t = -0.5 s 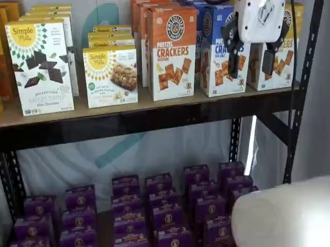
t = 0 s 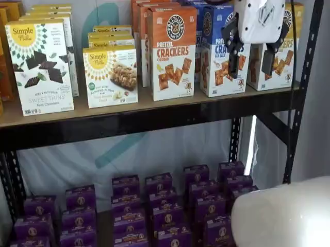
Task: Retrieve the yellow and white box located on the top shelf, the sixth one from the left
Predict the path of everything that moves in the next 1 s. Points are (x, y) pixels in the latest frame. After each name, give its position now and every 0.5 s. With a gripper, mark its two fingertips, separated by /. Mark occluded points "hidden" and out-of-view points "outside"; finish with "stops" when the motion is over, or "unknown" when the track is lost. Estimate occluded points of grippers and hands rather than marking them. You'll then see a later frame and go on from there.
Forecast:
robot gripper: (233, 77)/(267, 74) (244, 68)/(275, 63) (253, 63)/(284, 57)

